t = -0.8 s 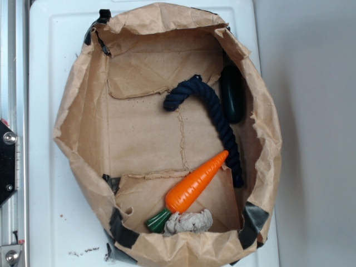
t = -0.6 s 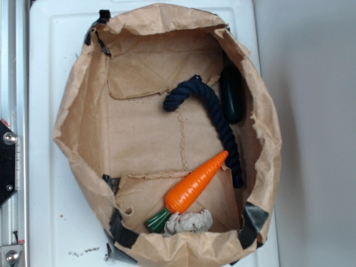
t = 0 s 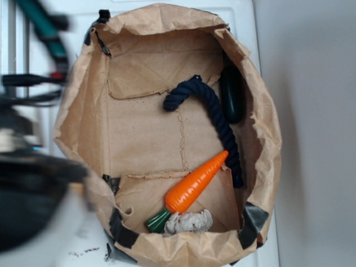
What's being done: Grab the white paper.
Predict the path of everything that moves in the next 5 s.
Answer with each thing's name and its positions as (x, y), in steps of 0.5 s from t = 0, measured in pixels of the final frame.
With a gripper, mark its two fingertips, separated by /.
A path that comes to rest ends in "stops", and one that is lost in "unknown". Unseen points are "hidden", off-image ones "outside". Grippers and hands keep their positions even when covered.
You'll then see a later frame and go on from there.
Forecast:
crumpled white paper: (189, 223) (189, 223) (189, 223) (188, 224) (188, 231) (188, 233) (188, 232) (190, 229) stops
black robot gripper: outside (160, 137)/(129, 191) (184, 100)/(149, 156) (187, 127)/(155, 194) (190, 136)/(161, 203) (195, 142)/(165, 203) (205, 144)/(171, 200) (204, 144)/(168, 197) (198, 147)/(162, 197) (193, 157)/(157, 199) (200, 181)/(156, 211)

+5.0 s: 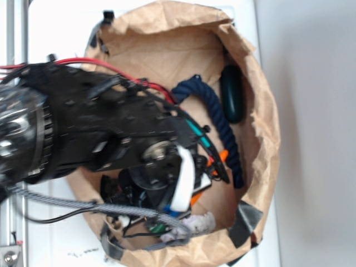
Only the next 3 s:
orange toy carrot: (189, 192) (189, 192) (189, 192) (187, 187) (181, 180) (161, 138) (150, 113)
black robot gripper: (200, 181)/(156, 211) (205, 196)/(167, 226) (210, 209)/(176, 236) (206, 206)/(173, 236) (197, 197)/(170, 233) (181, 167)/(157, 221) (171, 149)/(149, 214)

